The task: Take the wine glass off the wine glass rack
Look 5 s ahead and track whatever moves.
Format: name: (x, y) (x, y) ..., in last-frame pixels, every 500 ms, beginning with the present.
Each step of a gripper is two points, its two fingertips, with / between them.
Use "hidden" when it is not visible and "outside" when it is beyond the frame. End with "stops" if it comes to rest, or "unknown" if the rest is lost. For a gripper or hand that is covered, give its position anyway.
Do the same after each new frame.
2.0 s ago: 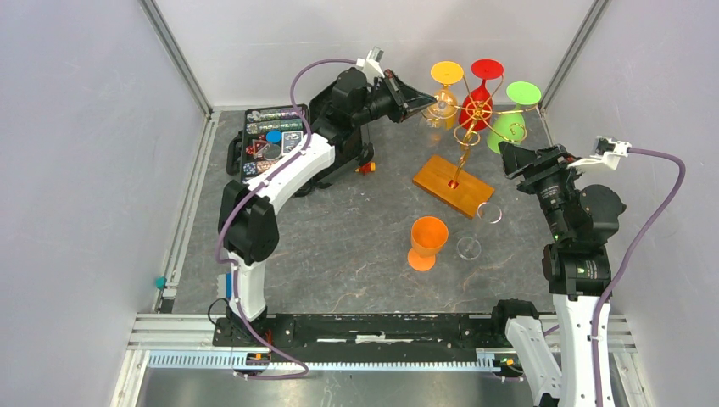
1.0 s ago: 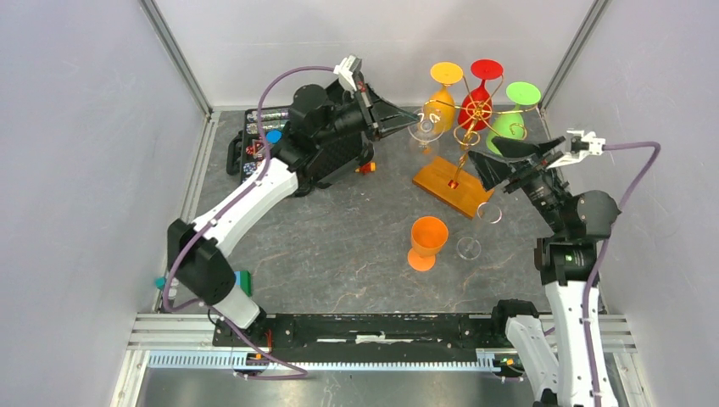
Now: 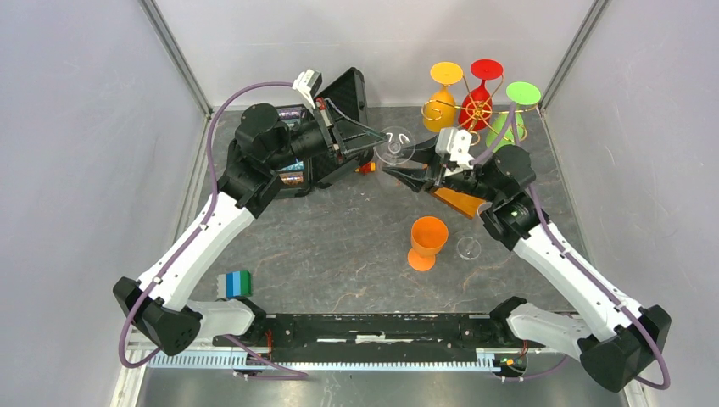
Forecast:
clear wine glass: (394, 163) (399, 161) (424, 145) (416, 139) (416, 139) (422, 138) (421, 138) (415, 137) (394, 130) (358, 143) (345, 180)
robot's left gripper: (386, 136)/(386, 136) (382, 140)/(385, 132) (362, 151)/(367, 141) (373, 146)/(372, 141) (389, 149)/(388, 148) (389, 145)/(389, 143) (388, 143)/(388, 142) (392, 143)/(392, 143) (381, 140)/(381, 140) (350, 142)/(350, 142) (341, 189)/(341, 189)
robot's right gripper: (383, 166)/(387, 152) (387, 152)/(387, 152) (439, 122)/(439, 122) (434, 115)/(434, 115) (436, 118)/(436, 118) (440, 119)/(440, 119) (440, 119)/(440, 119) (438, 118)/(438, 118) (422, 119)/(420, 119) (410, 132)/(410, 133) (435, 136)/(443, 135)

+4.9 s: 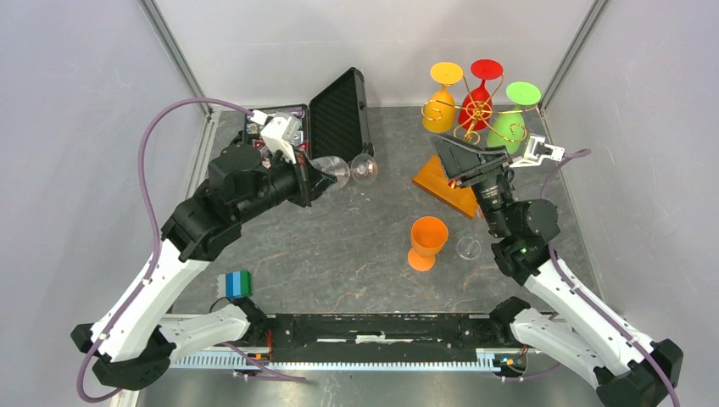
clear wine glass: (342, 172) (358, 215) (370, 238) (378, 245) stops
robot's left gripper: (336, 177)/(336, 177) (364, 232)/(364, 232) (381, 249)/(381, 249) (385, 251)/(385, 251) (385, 242)/(395, 252) (366, 198)/(394, 221) (335, 179)/(365, 190) stops
robot's right gripper: (433, 135)/(440, 133) (454, 143)/(471, 145) (490, 147)/(511, 154) (494, 148)/(515, 156) (493, 149)/(514, 157) (488, 139)/(516, 148) (489, 75)/(537, 77) (530, 36)/(577, 40) (553, 82)/(572, 96) (540, 84)/(548, 95) (532, 89)/(535, 95)

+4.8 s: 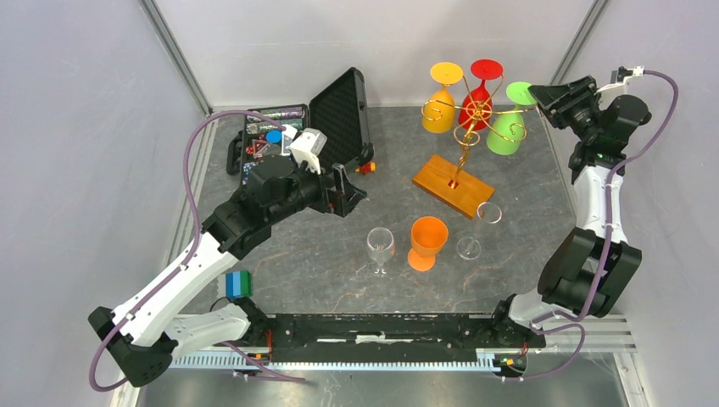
green wine glass: (511, 121) (507, 117) (511, 116) (515, 115) (516, 113) (519, 100) (525, 78) (531, 46) (502, 52) (431, 106) (399, 140)
robot's left gripper: (336, 182)/(364, 192) (335, 183)/(364, 192) (335, 183)/(364, 191) (335, 183)/(363, 191) (334, 182)/(363, 191) (334, 182)/(362, 190) (334, 182)/(362, 190) (334, 182)/(362, 190) (345, 175)/(371, 181) (356, 164)/(377, 168) (360, 154)/(376, 155)
robot's right gripper: (532, 88)/(536, 96) (533, 90)/(534, 91) (541, 83)/(541, 83) (546, 83)/(546, 83) (526, 89)/(526, 89) (525, 77)/(525, 77) (538, 62)/(538, 62) (551, 31)/(551, 31) (548, 44)/(548, 44) (475, 100)/(475, 100) (440, 123)/(440, 123)

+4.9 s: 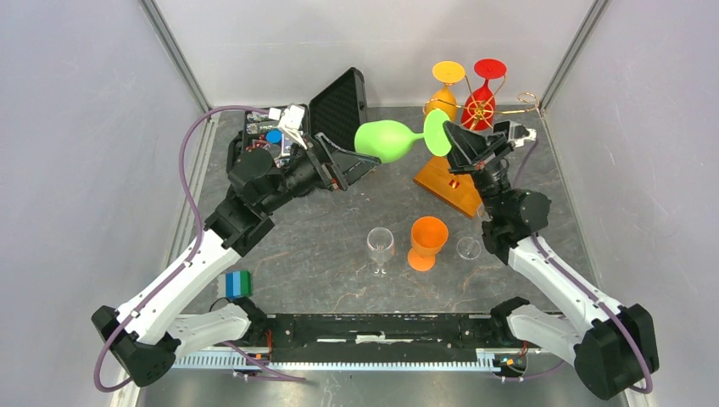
green wine glass: (400, 138) (397, 144) (395, 152) (395, 151) (394, 153) (366, 159) (325, 175) (325, 223) (331, 239) (337, 245) (339, 248)
robot's left gripper: (362, 156)/(378, 158) (364, 152)/(368, 152) (364, 164)/(365, 165) (371, 163)/(370, 166) (371, 163)/(371, 163) (348, 153)/(348, 153) (321, 187)/(321, 187) (338, 229)/(338, 229) (340, 244)/(340, 244) (340, 248)/(343, 250) (328, 229)/(349, 247)
robot's right gripper: (444, 122)/(444, 122) (443, 126)/(443, 126) (444, 131)/(444, 131) (444, 130)/(444, 130) (442, 131)/(442, 131) (421, 130)/(410, 143) (440, 124)/(444, 133) (471, 124)/(481, 133) (473, 125)/(484, 135) stops

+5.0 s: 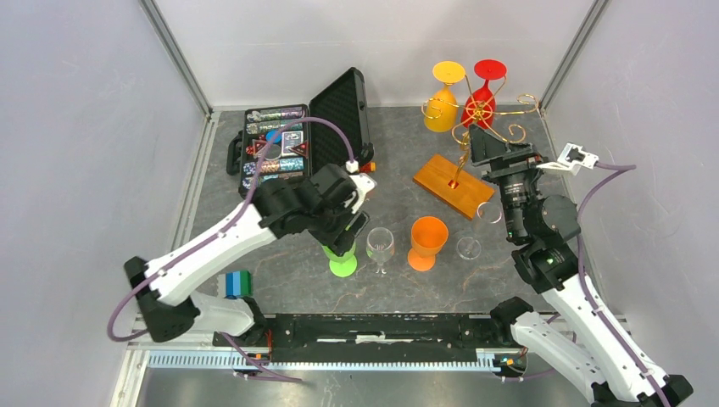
red wine glass: (482, 99) (482, 99) (482, 99) (482, 99) (482, 99) (487, 98) (491, 95) (494, 93) (498, 89) (508, 89) (510, 89)
robot's left gripper: (328, 228)/(349, 247) (323, 194)/(353, 216) (331, 192)/(360, 214) stops
robot's right gripper: (472, 124)/(488, 134) (484, 66)/(520, 74) (509, 55)/(523, 61) (499, 62)/(511, 70) (500, 62)/(510, 69) (494, 58)/(501, 63) (490, 61)/(495, 66) (496, 63)/(496, 63) (505, 61)/(505, 61) (514, 61)/(514, 61) (521, 59)/(521, 59)

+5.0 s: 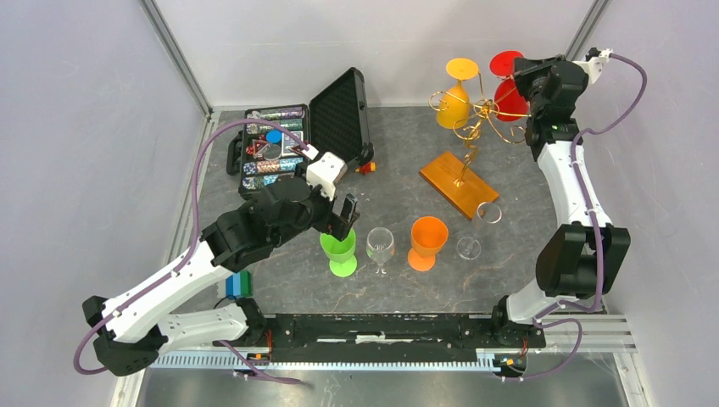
red wine glass: (510, 89) (512, 91) (506, 98) (491, 93) (492, 72) (487, 34) (480, 51) (465, 107) (462, 130) (463, 133) (466, 135)
robot's left gripper: (327, 192)/(358, 212) (327, 192)/(358, 212) (327, 191)/(358, 212) (327, 191)/(358, 211) (325, 190)/(356, 210) (325, 189)/(356, 209) (340, 181)/(371, 197) (381, 154)/(393, 154) (410, 137)/(405, 134) (413, 134)/(406, 130) (425, 143)/(418, 139)
robot's right gripper: (520, 60)/(520, 60) (528, 63)/(528, 63) (519, 70)/(519, 70) (504, 65)/(504, 65) (506, 47)/(506, 47) (503, 8)/(503, 8) (513, 36)/(513, 36) (505, 110)/(505, 110) (504, 123)/(504, 123) (508, 125)/(508, 125) (512, 127)/(512, 127)

